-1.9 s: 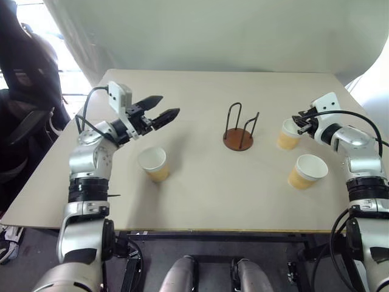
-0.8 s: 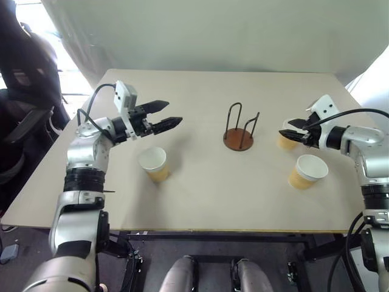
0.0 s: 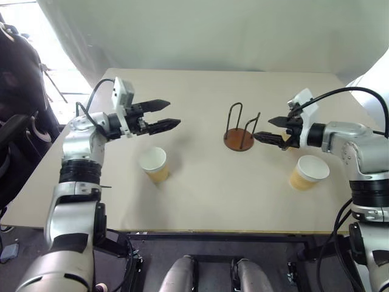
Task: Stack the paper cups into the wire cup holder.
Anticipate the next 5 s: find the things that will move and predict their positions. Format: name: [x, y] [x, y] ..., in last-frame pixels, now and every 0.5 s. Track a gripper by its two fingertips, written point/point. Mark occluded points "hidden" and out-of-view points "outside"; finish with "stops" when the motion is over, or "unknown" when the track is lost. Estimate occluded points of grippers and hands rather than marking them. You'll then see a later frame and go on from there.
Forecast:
wire cup holder with wooden base: [240, 129] [240, 129] [240, 129] [240, 129] [239, 128] [236, 128] [235, 129] [232, 133] [228, 139] [222, 149] [220, 156]
left gripper: [171, 103]/[181, 121] [168, 103]/[173, 124] [169, 102]/[173, 123] [170, 101]/[174, 122] [170, 100]/[174, 122] [170, 99]/[174, 121] [170, 98]/[174, 121] [170, 98]/[174, 120] [170, 97]/[174, 120] [168, 98]/[173, 120] [167, 98]/[171, 121]
right gripper: [267, 121]/[252, 135] [257, 125]/[243, 141] [250, 127]/[237, 142] [243, 129]/[232, 143] [235, 130]/[224, 143] [230, 130]/[220, 142] [222, 134]/[219, 138] [223, 139]/[221, 142] [226, 144]/[224, 147] [225, 155]/[224, 158] [224, 161]/[224, 164]

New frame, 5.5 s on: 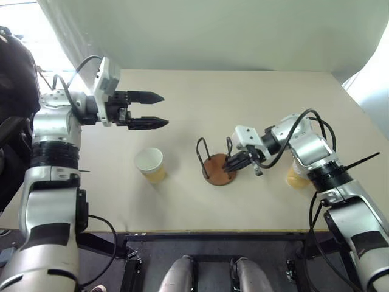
left gripper: [165, 99]/[169, 122] [162, 101]/[166, 123] [163, 101]/[167, 123] [165, 101]/[170, 124] [168, 102]/[172, 125] [169, 103]/[174, 125] [161, 113]/[162, 136] [149, 124]/[145, 149] [137, 134]/[127, 163] [135, 145]/[122, 173] [137, 154]/[121, 181]
right gripper: [223, 167]/[224, 170] [224, 164]/[225, 168] [226, 160]/[229, 168] [230, 155]/[235, 170] [233, 151]/[240, 172] [242, 145]/[247, 167] [254, 133]/[257, 156] [263, 124]/[267, 148] [273, 114]/[276, 140] stops

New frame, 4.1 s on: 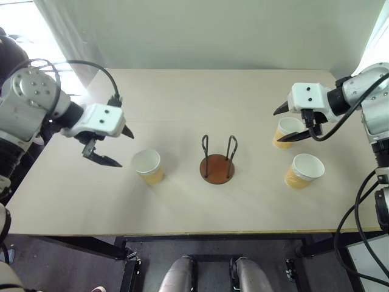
yellow and white paper cup: [152, 165] [152, 165] [152, 165] [152, 165] [146, 162] [145, 149] [184, 110] [213, 108] [221, 116] [220, 124] [222, 130]
left gripper: [134, 138]/[122, 167] [136, 147]/[121, 174] [138, 156]/[121, 182] [141, 163]/[123, 188] [140, 165]/[134, 174] [142, 153]/[140, 158] [178, 116]/[176, 120] [207, 114]/[205, 119] [213, 121]/[212, 126] [212, 128]/[210, 133] [214, 130]/[212, 136]
right gripper: [273, 115]/[277, 141] [274, 116]/[278, 141] [275, 116]/[279, 142] [274, 118]/[278, 144] [273, 120]/[278, 146] [278, 126]/[283, 151] [284, 129]/[289, 153] [291, 130]/[295, 155] stops

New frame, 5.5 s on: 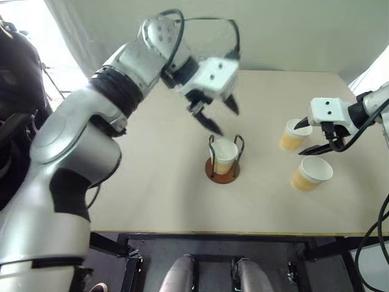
yellow and white paper cup: [292, 134] [292, 134] [292, 134] [292, 133] [291, 133] [290, 133] [287, 121] [265, 105] [251, 103] [244, 114] [236, 124]
left gripper: [238, 114]/[223, 135] [232, 64]/[233, 85] [220, 83]/[219, 100] [210, 95]/[208, 114] [200, 113]/[196, 132] [193, 123]/[188, 142] [189, 114]/[187, 134] [187, 120]/[187, 139] [190, 128]/[190, 145] stops
right gripper: [294, 129]/[298, 154] [292, 122]/[294, 147] [298, 119]/[300, 142] [300, 125]/[302, 141] [298, 128]/[300, 138] [295, 132]/[298, 136] [294, 121]/[296, 125] [276, 108]/[278, 111] [264, 107]/[266, 111] [257, 117]/[259, 121] [249, 128]/[251, 131]

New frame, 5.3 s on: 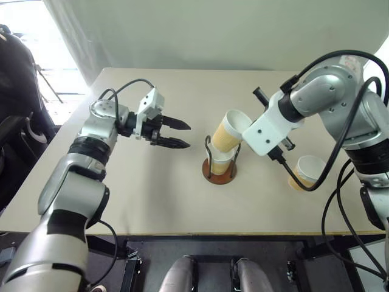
yellow and white paper cup: [232, 131] [230, 133] [228, 134] [223, 153] stops
yellow and white paper cup: [308, 172] [308, 172] [308, 172] [308, 172] [308, 172] [308, 172] [308, 172] [308, 170] [295, 149] [265, 113] [243, 118]
left gripper: [191, 128]/[190, 145] [189, 128]/[188, 145] [188, 127]/[187, 145] [188, 127]/[188, 144] [190, 124]/[190, 141] [196, 121]/[195, 139] [198, 120]/[196, 138] [197, 120]/[194, 139] [195, 124]/[193, 142] [191, 130]/[189, 147] [190, 131]/[189, 149]
right gripper: [245, 134]/[247, 137] [243, 136]/[245, 139] [241, 137]/[244, 141] [232, 130]/[244, 148] [267, 142]/[275, 164] [298, 157]/[306, 179] [315, 167]/[325, 188] [317, 172]/[324, 185] [304, 155]/[306, 160] [275, 122]/[277, 127] [254, 125]/[255, 130]

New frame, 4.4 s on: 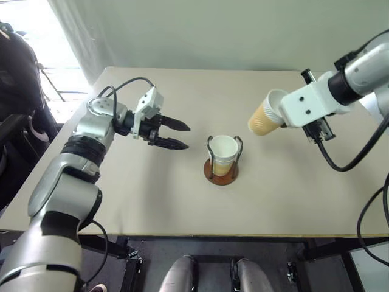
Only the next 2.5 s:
yellow and white paper cup: [270, 113] [247, 117] [234, 123] [233, 131] [229, 138] [224, 146]
left gripper: [191, 130]/[189, 147] [190, 131]/[189, 148] [190, 131]/[189, 149] [189, 132]/[188, 150] [186, 128]/[186, 145] [181, 118]/[183, 131]
right gripper: [280, 121]/[281, 127] [258, 124]/[259, 130] [245, 130]/[246, 135] [244, 137]/[245, 143] [246, 129]/[246, 137] [254, 99]/[251, 111]

